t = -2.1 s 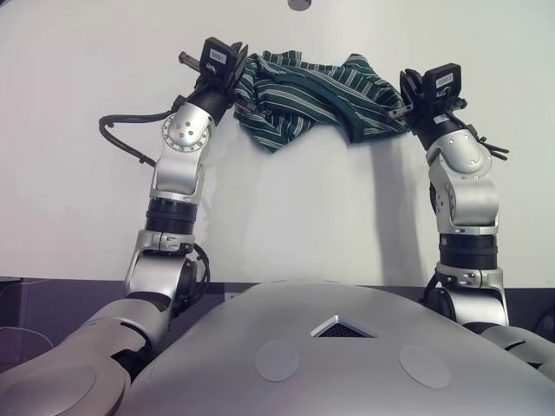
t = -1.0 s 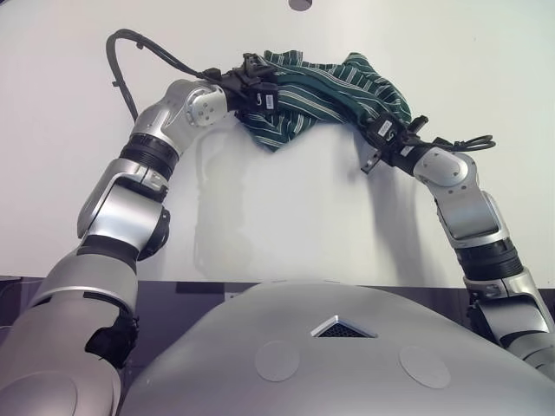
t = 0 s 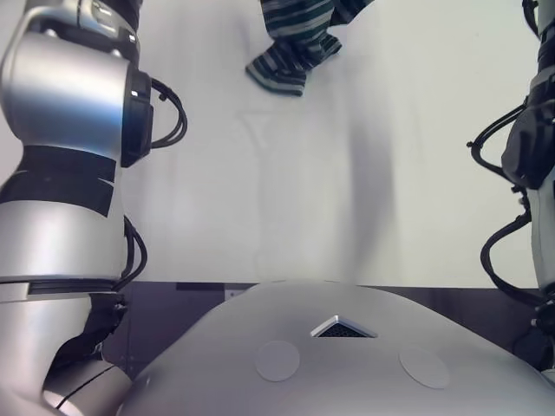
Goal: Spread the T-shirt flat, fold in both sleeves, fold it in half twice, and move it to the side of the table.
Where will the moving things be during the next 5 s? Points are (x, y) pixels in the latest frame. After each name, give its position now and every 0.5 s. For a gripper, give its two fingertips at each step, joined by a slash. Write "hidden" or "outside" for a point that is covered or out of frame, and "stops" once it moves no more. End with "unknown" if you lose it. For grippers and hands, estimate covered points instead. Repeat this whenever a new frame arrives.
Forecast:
green striped T-shirt: (308, 13) (330, 6) (330, 50) (314, 166) (311, 183) (312, 176) (313, 170) (313, 168) (309, 158) (304, 141) (304, 141)
left gripper: outside outside outside (238, 232)/(236, 244) (261, 184)/(260, 194) (290, 125)/(290, 132) (319, 65)/(320, 70) (330, 72)/(332, 79) (299, 58)/(301, 63) (247, 41)/(251, 46) (284, 63)/(285, 68)
right gripper: outside outside outside (380, 257)/(382, 275) (374, 218)/(376, 232) (366, 169)/(367, 179) (359, 120)/(358, 125) (353, 112)/(353, 117) (360, 109)/(358, 114) (372, 104)/(370, 108) (324, 68)/(323, 72)

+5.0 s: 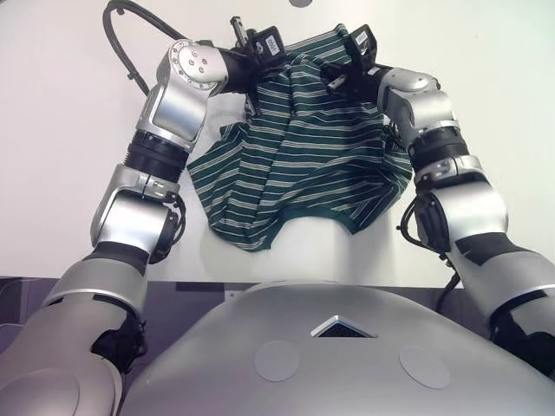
green striped T-shirt: (304, 141) (304, 141) (315, 124) (317, 122) (319, 136) (323, 139) (324, 132) (328, 128) (335, 127) (341, 125) (345, 125)
left gripper: (284, 63)/(285, 68) (286, 97)/(287, 102) (255, 94)/(257, 99) (265, 94)/(267, 99) (272, 98)/(274, 104) (273, 96)/(275, 100) (237, 114)/(241, 119) (229, 136)/(233, 141) (255, 150)/(258, 154) (281, 164)/(283, 168) (301, 171)/(302, 175)
right gripper: (324, 68)/(323, 72) (354, 55)/(351, 61) (388, 10)/(384, 15) (383, 121)/(381, 125) (391, 228)/(391, 233) (400, 162)/(400, 166) (394, 81)/(393, 85) (396, 69)/(394, 74) (406, 77)/(404, 81) (415, 84)/(413, 89) (420, 94)/(417, 98)

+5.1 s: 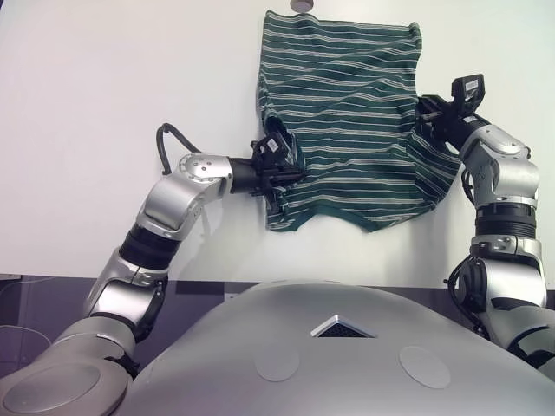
green striped T-shirt: (346, 125) (345, 126) (346, 125) (345, 126) (340, 122) (341, 122) (340, 123) (339, 122) (331, 146) (332, 123) (334, 92)
left gripper: (305, 172)/(306, 176) (307, 156)/(309, 164) (313, 120)/(319, 129) (308, 133)/(313, 140) (304, 133)/(309, 140) (238, 80)/(249, 104) (248, 156)/(247, 180) (282, 175)/(279, 191) (255, 193)/(255, 201) (258, 129)/(259, 134) (271, 54)/(274, 59)
right gripper: (421, 96)/(418, 101) (454, 140)/(453, 145) (467, 148)/(465, 153) (453, 151)/(452, 156) (381, 176)/(381, 180) (429, 155)/(425, 176) (419, 177)/(422, 198) (407, 186)/(410, 197) (402, 200)/(403, 207) (405, 139)/(403, 145) (405, 74)/(403, 79)

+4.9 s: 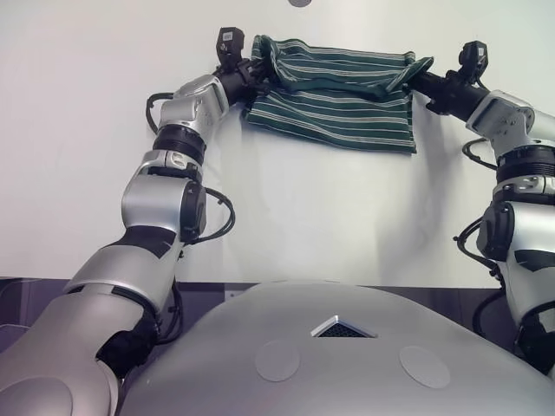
green striped T-shirt: (335, 94) (330, 86) (310, 100) (300, 111) (301, 116) (302, 121) (309, 108) (317, 94) (463, 88) (529, 163) (533, 169)
left gripper: (269, 60)/(271, 65) (280, 31)/(284, 35) (277, 51)/(280, 57) (269, 91)/(270, 96) (260, 135)/(260, 140) (251, 179)/(251, 184) (246, 108)/(248, 112) (242, 37)/(246, 40) (235, 70)/(238, 73) (208, 55)/(212, 57) (199, 13)/(202, 14)
right gripper: (408, 75)/(405, 81) (395, 68)/(393, 73) (333, 122)/(332, 127) (314, 157)/(314, 163) (334, 170)/(334, 176) (353, 184)/(353, 189) (369, 109)/(367, 113) (384, 34)/(381, 37) (493, 79)/(490, 84) outside (491, 23)/(487, 23)

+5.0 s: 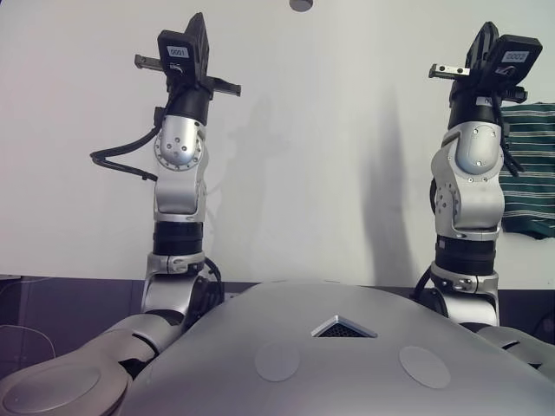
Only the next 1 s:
left gripper: (199, 13)/(202, 14) (201, 36)/(205, 36) (196, 36)/(199, 36)
right gripper: (491, 23)/(487, 23) (476, 36)/(472, 36) (461, 42)/(457, 42)

